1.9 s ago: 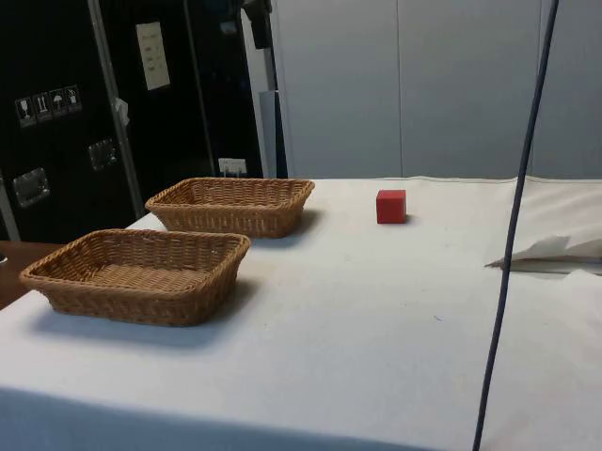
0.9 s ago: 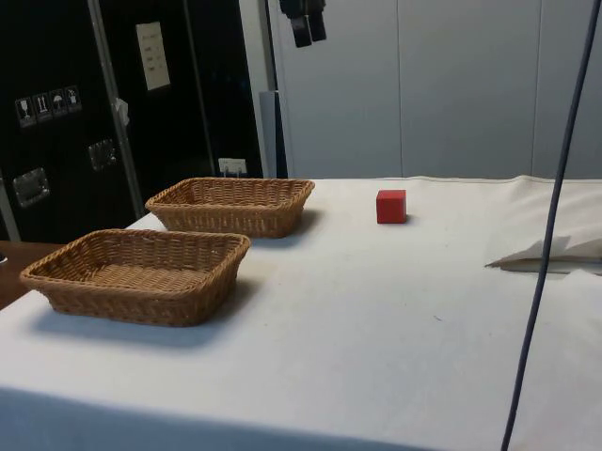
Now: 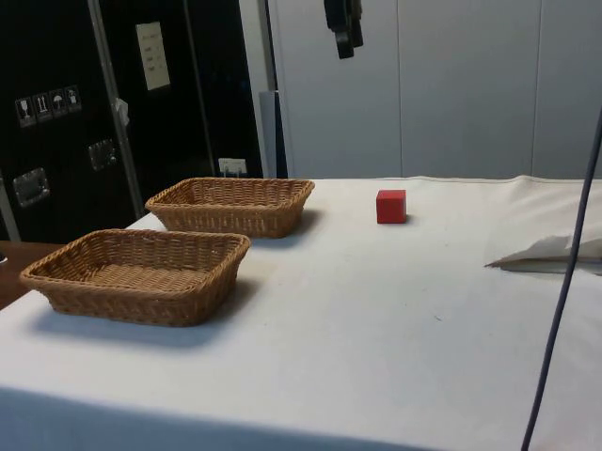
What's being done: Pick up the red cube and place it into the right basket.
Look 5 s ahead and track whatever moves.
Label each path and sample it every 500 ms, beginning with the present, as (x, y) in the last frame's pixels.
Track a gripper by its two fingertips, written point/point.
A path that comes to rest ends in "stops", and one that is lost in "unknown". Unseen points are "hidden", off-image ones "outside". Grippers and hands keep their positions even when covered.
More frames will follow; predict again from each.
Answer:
robot gripper: (346, 56)/(357, 45) (363, 75)/(372, 64) (379, 95)/(387, 85) (393, 116)/(399, 105) (393, 138)/(399, 124) (394, 150)/(401, 133) (396, 174)/(402, 152) (391, 191)/(399, 168) (389, 204)/(398, 179) (389, 210)/(396, 190) (388, 213)/(393, 200)

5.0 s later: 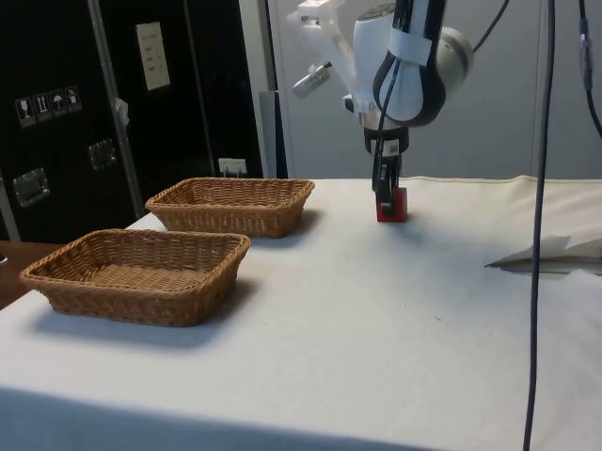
red cube: (392, 205) (385, 195) (377, 183) (368, 167) (350, 155) (326, 146) (298, 145) (268, 153) (253, 173) (248, 191) (245, 200)
robot gripper: (388, 213)/(393, 200) (379, 204)/(386, 191) (372, 191)/(378, 178) (363, 175)/(370, 162) (344, 163)/(352, 151) (320, 153)/(328, 142) (292, 152)/(301, 141) (261, 161)/(271, 149) (244, 180)/(255, 168) (239, 197)/(251, 184) (232, 203)/(254, 179)

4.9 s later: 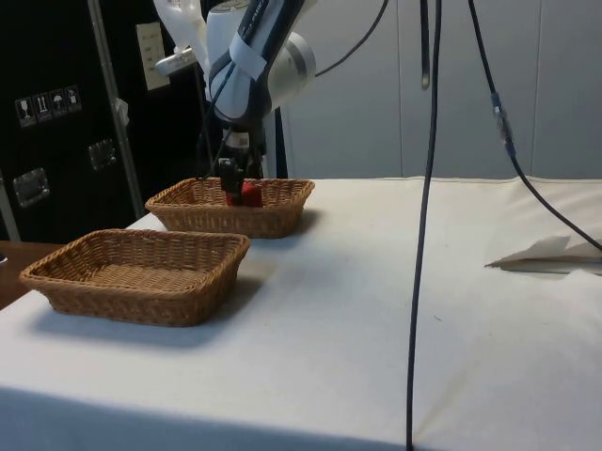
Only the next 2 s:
robot gripper: (233, 205)/(255, 181) (228, 195)/(250, 172) (213, 182)/(237, 159) (196, 170)/(223, 150) (183, 155)/(212, 140)

